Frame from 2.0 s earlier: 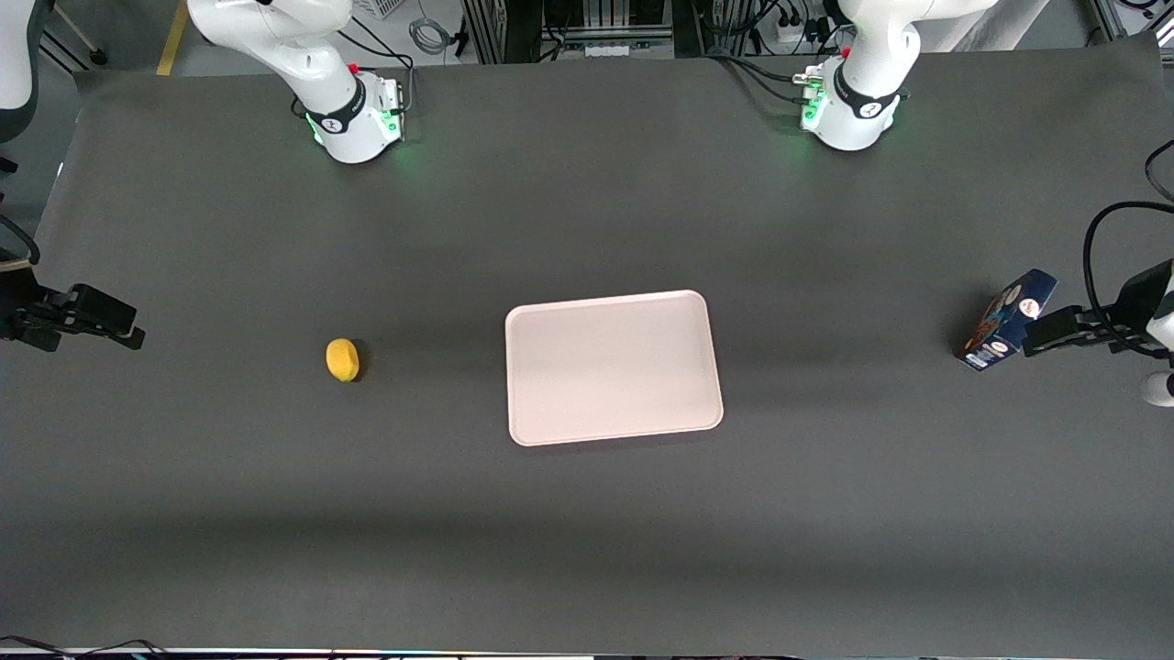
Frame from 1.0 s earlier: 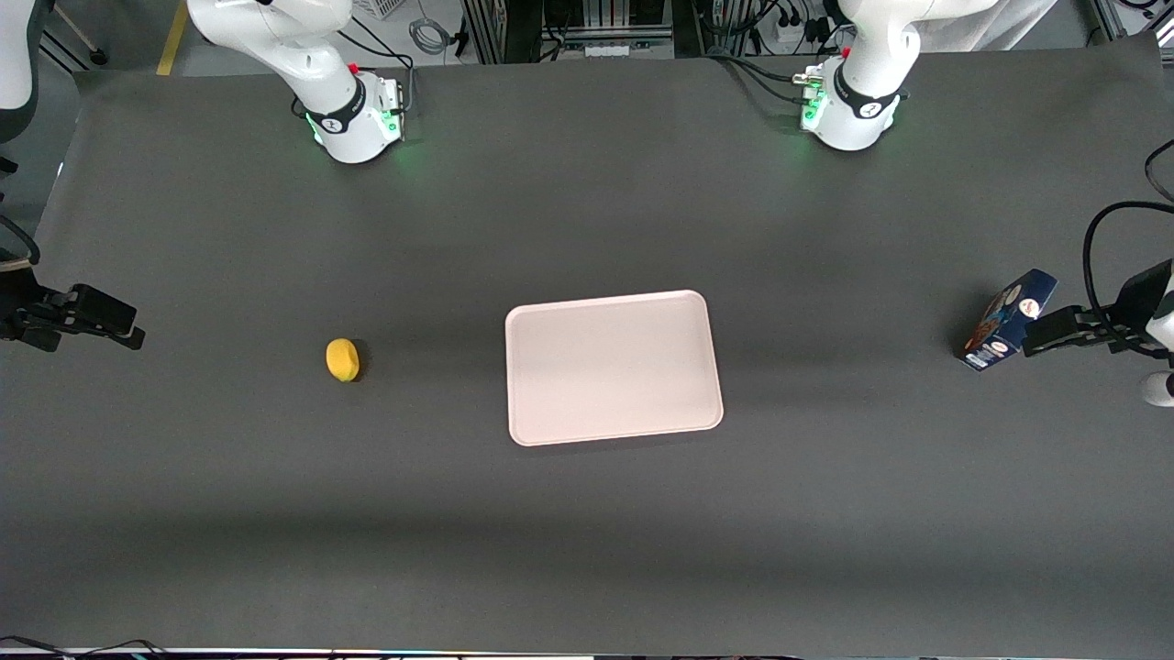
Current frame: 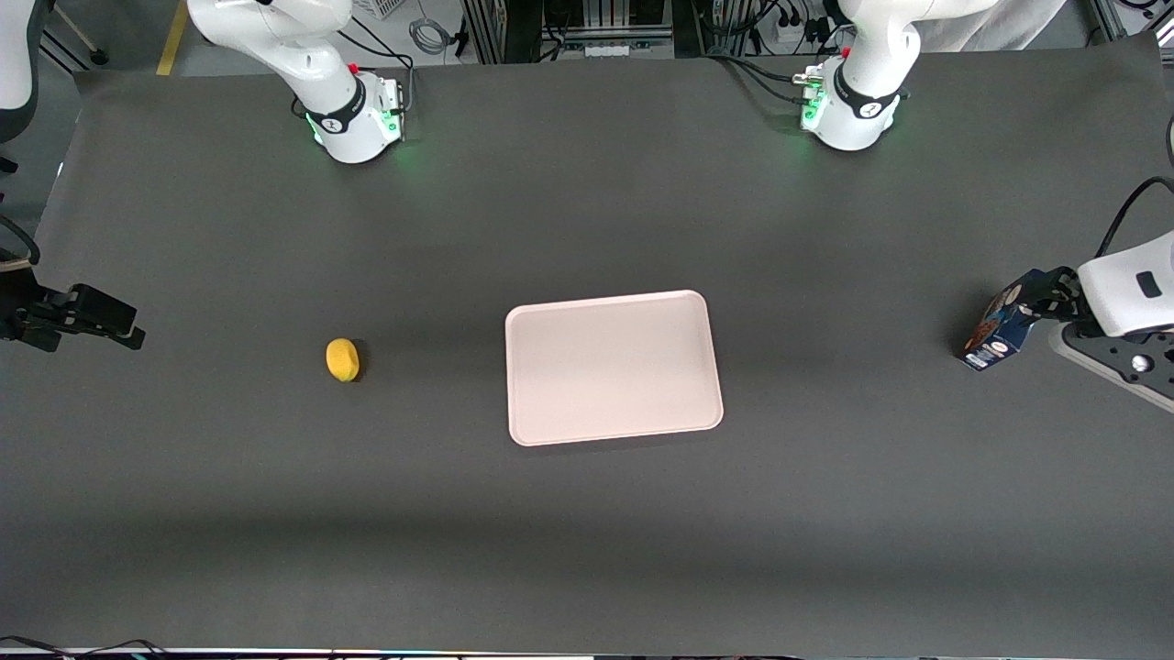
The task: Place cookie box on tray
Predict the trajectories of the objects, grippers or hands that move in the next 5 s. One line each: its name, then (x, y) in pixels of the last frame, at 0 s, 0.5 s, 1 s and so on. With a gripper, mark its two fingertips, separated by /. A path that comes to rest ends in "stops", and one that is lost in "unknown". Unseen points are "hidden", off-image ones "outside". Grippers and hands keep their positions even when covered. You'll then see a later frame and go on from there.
right gripper: (1013, 299)/(1042, 326) (1018, 279)/(1066, 319) (1040, 259)/(1110, 315) (1025, 259)/(1091, 312) (1012, 265)/(1078, 310) (999, 272)/(1062, 303) (992, 276)/(1053, 307) (986, 281)/(1045, 311) (985, 290)/(1038, 319) (982, 295)/(1033, 325) (983, 301)/(1027, 328)

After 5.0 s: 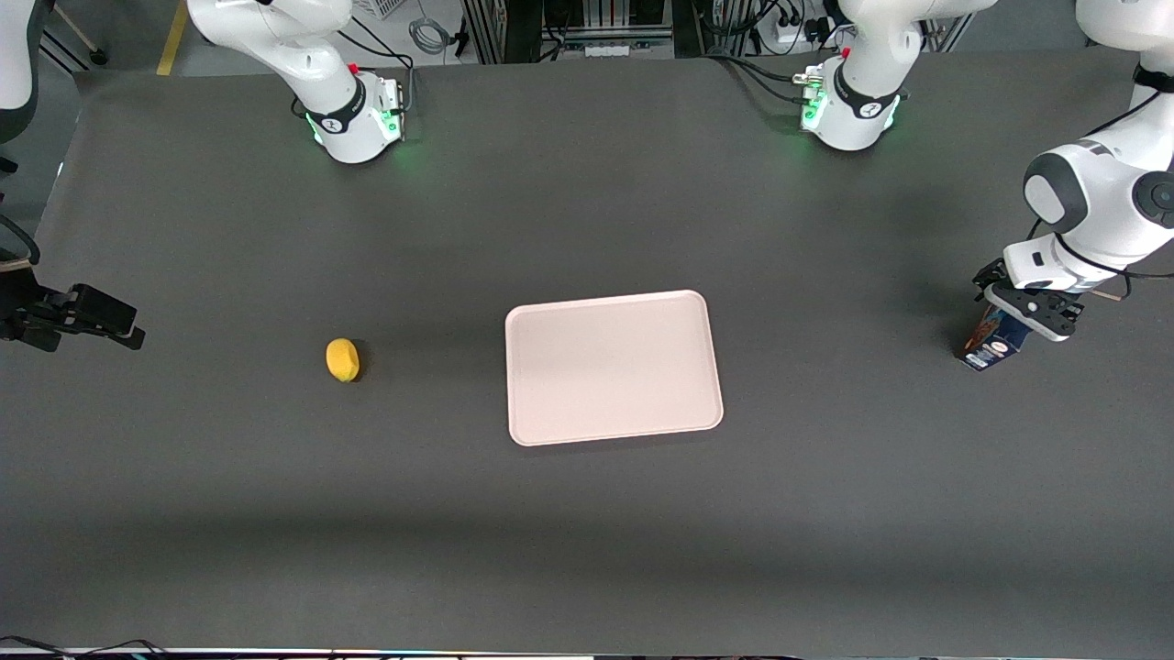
blue cookie box: (1007, 321) (1007, 321) (1011, 326) (1051, 342) (1124, 342) (1151, 333) (1046, 328) (853, 326) (730, 336) (692, 348) (690, 352)
right gripper: (983, 301)/(1027, 328) (992, 310)/(1020, 330) (998, 315)/(1024, 334) (1041, 326)/(1068, 346) (1091, 325)/(1121, 346) outside (1047, 306)/(1080, 330) (840, 315)/(874, 331) (717, 333)/(744, 336) (681, 348)/(706, 348) (677, 352)/(703, 350)

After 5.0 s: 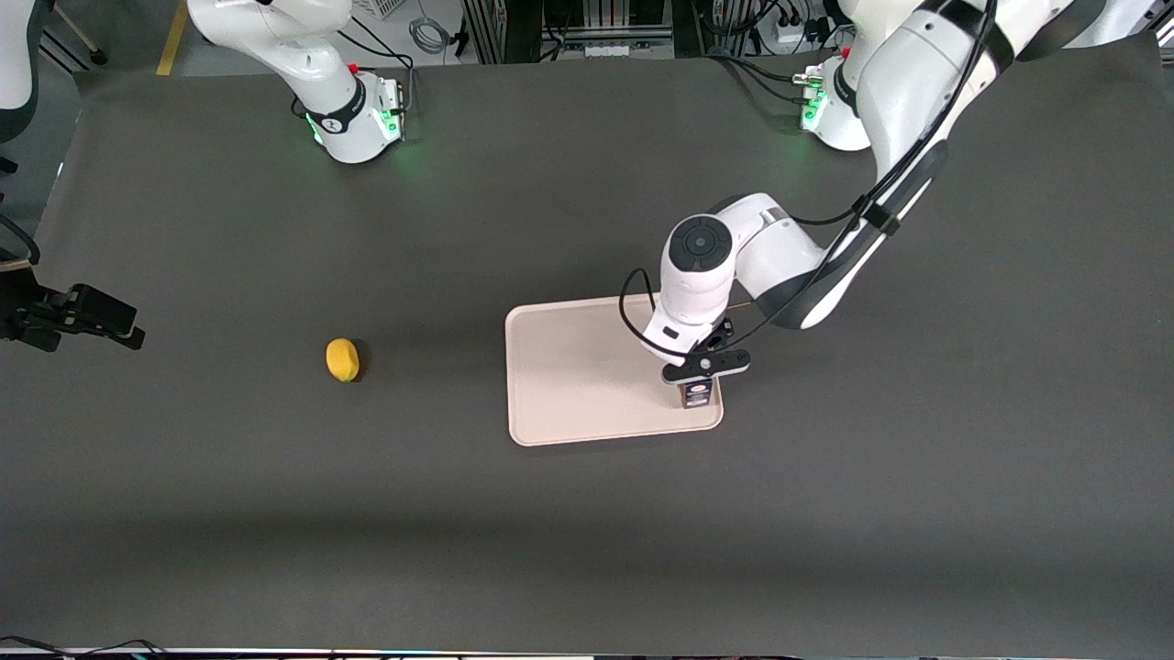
right gripper: (677, 352)/(703, 350) (670, 352)/(695, 350) (663, 353)/(703, 350) (654, 354)/(715, 351) (659, 348)/(731, 344) (723, 304)/(809, 304) (893, 260)/(968, 274) (1028, 259)/(1040, 279) (1062, 259)/(1062, 282) (1047, 252)/(1047, 277) (1029, 236)/(1029, 264)

